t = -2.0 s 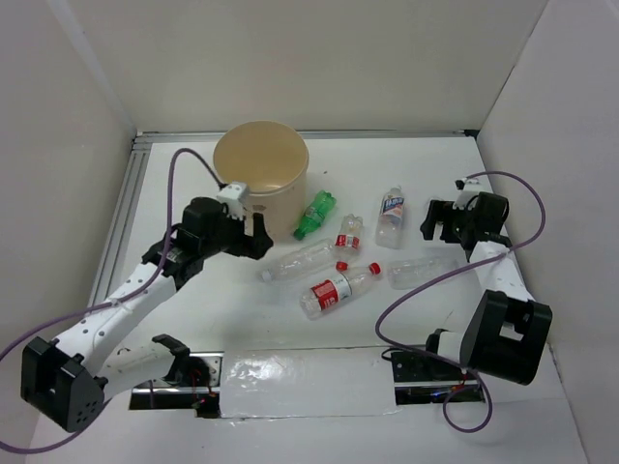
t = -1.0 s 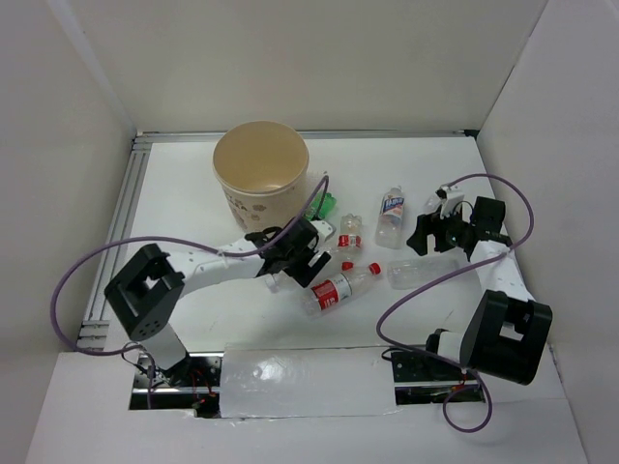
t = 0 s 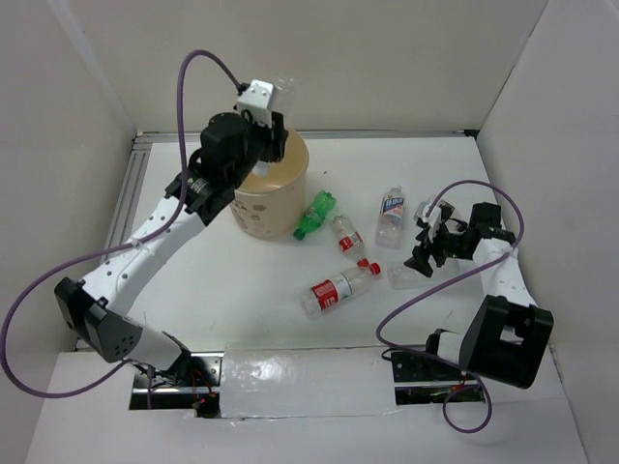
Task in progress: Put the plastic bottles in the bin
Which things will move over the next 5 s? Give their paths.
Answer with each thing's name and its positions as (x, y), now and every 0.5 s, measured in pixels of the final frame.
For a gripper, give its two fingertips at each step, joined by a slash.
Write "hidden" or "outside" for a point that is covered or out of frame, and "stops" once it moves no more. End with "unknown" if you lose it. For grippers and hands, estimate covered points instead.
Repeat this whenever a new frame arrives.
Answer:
clear unlabeled bottle: (425, 272) (425, 271) (424, 249) (384, 147) (272, 133) hidden (270, 164) hidden hidden hidden hidden
large red-label bottle: (339, 289) (339, 289) (339, 289) (339, 289) (339, 289) (341, 286) (347, 251) (275, 107) hidden (250, 189) (250, 191)
small black-label bottle: (446, 214) (446, 214) (446, 214) (446, 214) (446, 214) (446, 214) (446, 214) (446, 214) (445, 214) (437, 199) (360, 190)
robot's left gripper: (271, 127)/(289, 132) (246, 136)/(278, 142) (299, 234)/(320, 258) (323, 281)/(339, 307) (320, 281)/(339, 306) (320, 288)/(332, 303) (331, 254)/(342, 266) (261, 141)/(278, 143) (243, 157)/(278, 162) (319, 216)/(342, 228) (321, 245)/(346, 254)
robot's right gripper: (405, 263)/(416, 239) (405, 278)/(408, 248) (411, 275)/(411, 258) (346, 142)/(350, 121) (249, 140)/(249, 121) (266, 133)/(272, 105) (445, 146)/(469, 139) (438, 199)/(461, 192) (435, 213)/(456, 203) (429, 213)/(440, 207) (303, 122)/(307, 104)

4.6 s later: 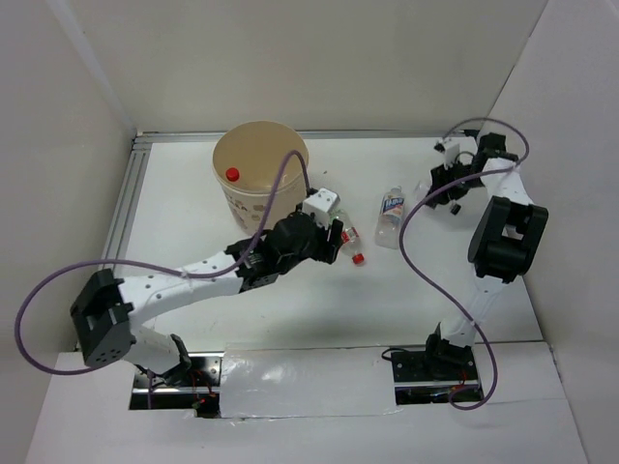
small black-label bottle: (436, 197) (346, 188) (256, 179) (262, 174) (262, 174) (262, 174) hidden hidden (262, 174) hidden hidden
small red-label bottle: (347, 236) (347, 236) (347, 236) (347, 236) (344, 233) (322, 206) (276, 149) (267, 184) hidden hidden hidden
blue-and-orange-label bottle: (391, 218) (391, 218) (391, 218) (391, 218) (391, 218) (391, 218) (387, 217) (381, 201) (389, 150) (337, 108) (257, 152)
robot's left gripper: (321, 229)/(342, 239) (320, 251)/(345, 260) (324, 247)/(350, 256) (335, 234)/(364, 235) (334, 242)/(352, 242) (336, 216)/(359, 222) (252, 162)/(276, 159) (245, 165)/(278, 163) (308, 214)/(335, 228) (299, 264)/(322, 284) (306, 254)/(330, 273)
robot's right gripper: (428, 201)/(438, 194) (285, 119)/(289, 100) (267, 140)/(276, 110) (404, 147)/(429, 135) (424, 178)/(449, 169) (407, 196)/(424, 191) (381, 204)/(404, 202) (374, 210)/(398, 211) (383, 169)/(399, 169) (303, 77)/(313, 63) (270, 121)/(281, 103)

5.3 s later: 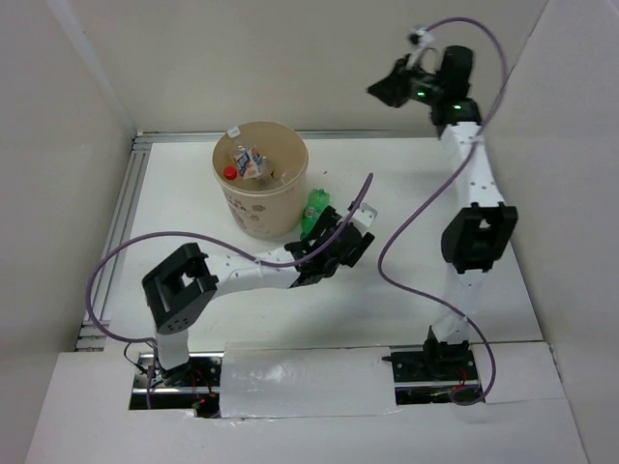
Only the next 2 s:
green bottle: (313, 214) (313, 214) hidden (306, 118) (280, 128)
robot's left gripper: (328, 225)/(353, 242) (312, 202)/(337, 215) (305, 213)/(319, 221) (332, 178)/(354, 188) (264, 134)/(289, 134)
robot's right gripper: (369, 90)/(372, 88) (430, 182)/(446, 183) (428, 195)/(442, 196) (401, 214)/(411, 212) (394, 224)/(411, 218)

